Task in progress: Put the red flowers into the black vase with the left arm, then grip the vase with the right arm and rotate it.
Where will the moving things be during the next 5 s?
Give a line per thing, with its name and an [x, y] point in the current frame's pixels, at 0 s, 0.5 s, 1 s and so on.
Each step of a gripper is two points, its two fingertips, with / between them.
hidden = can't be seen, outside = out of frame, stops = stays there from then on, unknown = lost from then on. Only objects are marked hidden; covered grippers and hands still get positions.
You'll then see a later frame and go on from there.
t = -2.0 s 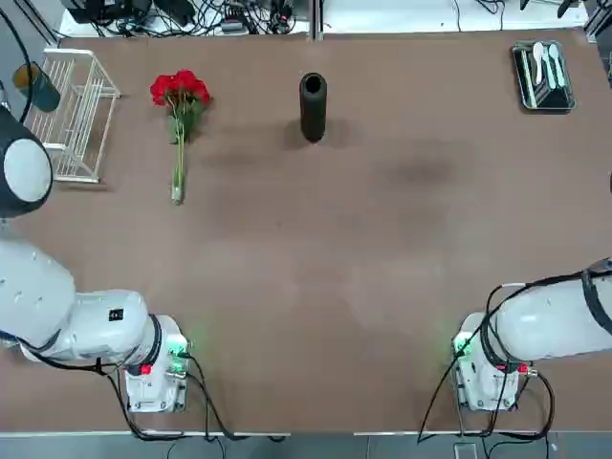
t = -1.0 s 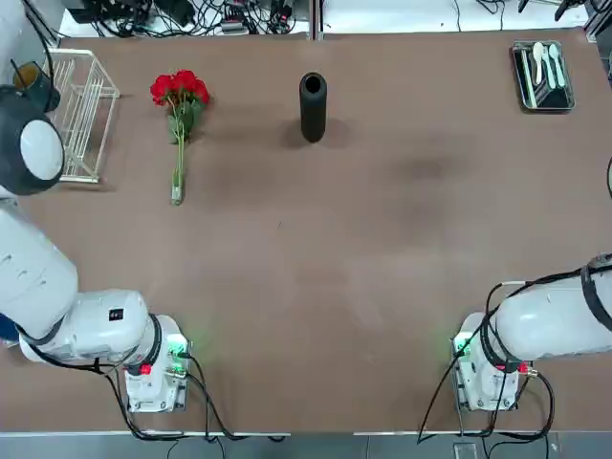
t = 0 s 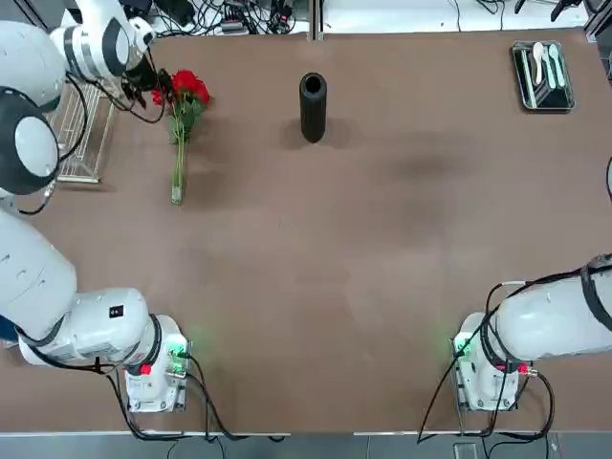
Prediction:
red rose bouquet: [181, 122] [181, 122] [181, 122] [181, 122] [181, 122] [178, 120] [169, 89] [163, 55] [181, 24] [222, 17] hidden
left gripper: [145, 108]/[172, 103] [151, 130]/[177, 123] [158, 145]/[185, 140] [164, 152]/[189, 145] [170, 156]/[188, 152] [175, 149]/[182, 148] [170, 120]/[176, 119] [171, 78]/[178, 76] [189, 34]/[195, 32] [221, 16]/[227, 13] [255, 14]/[261, 12]

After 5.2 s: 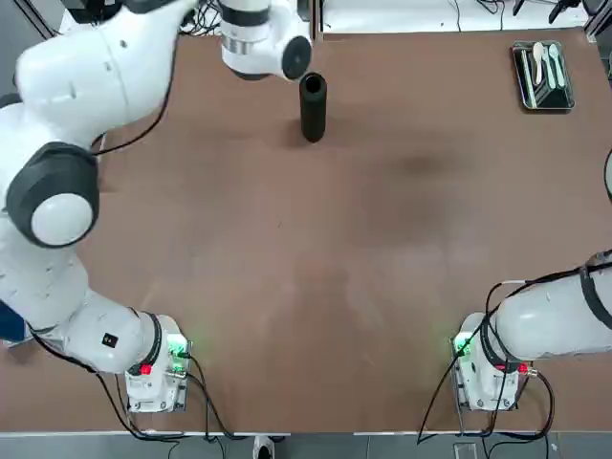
red rose bouquet: hidden hidden hidden [290, 11] [297, 21] [301, 32] [304, 43] [307, 49] stops
left gripper: [268, 14]/[274, 12] [280, 18]/[286, 16] [292, 21]/[298, 19] [297, 30]/[304, 28] [302, 45]/[309, 43] [303, 56]/[310, 54] [305, 68]/[311, 66] [307, 72]/[313, 70] stops

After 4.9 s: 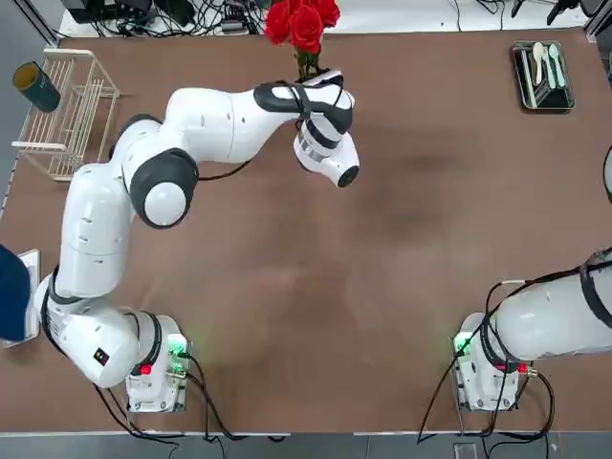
red rose bouquet: [306, 50] [304, 54] [304, 52] [305, 45] [305, 51] [303, 54] [303, 63] stops
left gripper: [306, 74]/[313, 72] [306, 80]/[313, 78] [306, 79]/[312, 77] [305, 75]/[312, 72] [305, 78]/[312, 76] [305, 81]/[312, 78] stops

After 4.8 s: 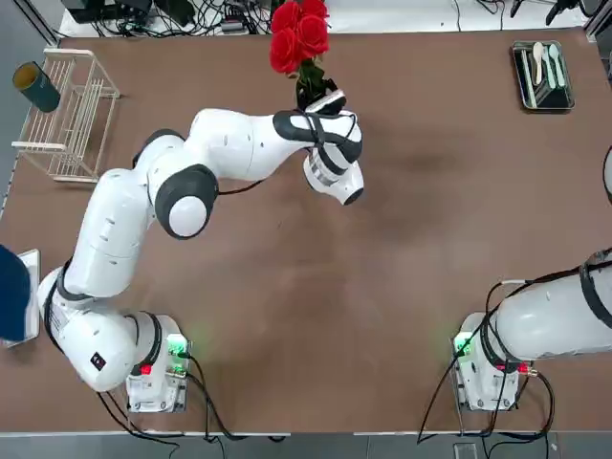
red rose bouquet: [303, 60] [302, 59] [301, 51] [310, 58] [315, 59] [315, 56] [317, 56] [318, 55] hidden [318, 55] [318, 55]
left gripper: [307, 86]/[314, 83] [307, 85]/[314, 82] [307, 77]/[314, 75] [304, 84]/[323, 76] [301, 87]/[330, 76] [303, 86]/[332, 74] [310, 90]/[336, 77] [324, 86]/[348, 72] [298, 71]/[320, 54] outside outside
right gripper: [512, 17]/[548, 25] [512, 17]/[548, 25] [512, 17]/[547, 25] [510, 18]/[546, 26] [510, 18]/[546, 26] [510, 18]/[546, 26] [509, 19]/[545, 26] [504, 20]/[540, 27] [478, 26]/[510, 37] [440, 36]/[467, 53] [399, 42]/[424, 62]

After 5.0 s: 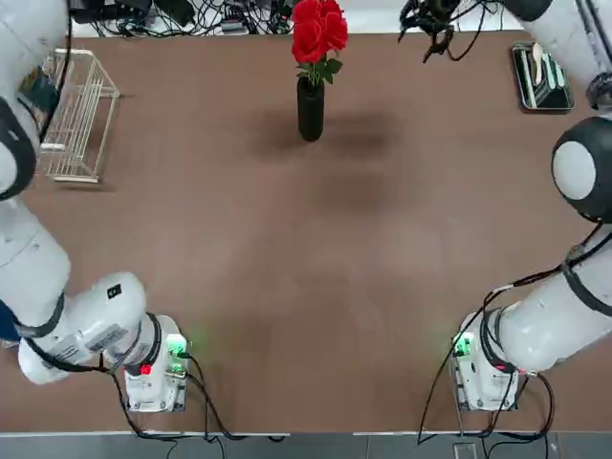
right gripper: [399, 42]/[424, 62] [359, 64]/[383, 87] [343, 74]/[366, 98] [330, 83]/[351, 108] [323, 86]/[344, 111] [316, 89]/[337, 113] [309, 92]/[329, 116] [306, 94]/[326, 116] [304, 94]/[322, 113] [303, 93]/[320, 109] [305, 91]/[322, 107]

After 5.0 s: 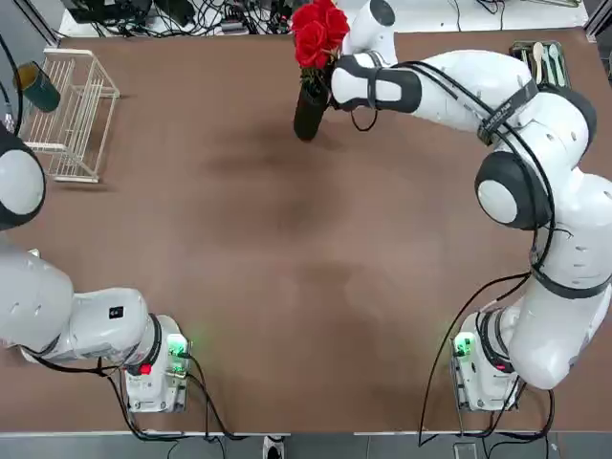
red rose bouquet: [317, 55] [316, 56] [315, 56] [315, 62] [315, 76] [318, 86] [324, 100] stops
black cylindrical vase: [312, 108] [313, 110] [316, 112] [326, 111] [330, 116] [333, 120] [338, 132] stops
right gripper: [305, 91]/[322, 107] [306, 91]/[323, 106] [306, 91]/[328, 103] [314, 94]/[339, 97] [317, 98]/[343, 96] [320, 100]/[346, 97] [326, 111]/[352, 107] [326, 112]/[353, 108] [323, 111]/[354, 108] [323, 97]/[356, 97] [324, 81]/[357, 84]

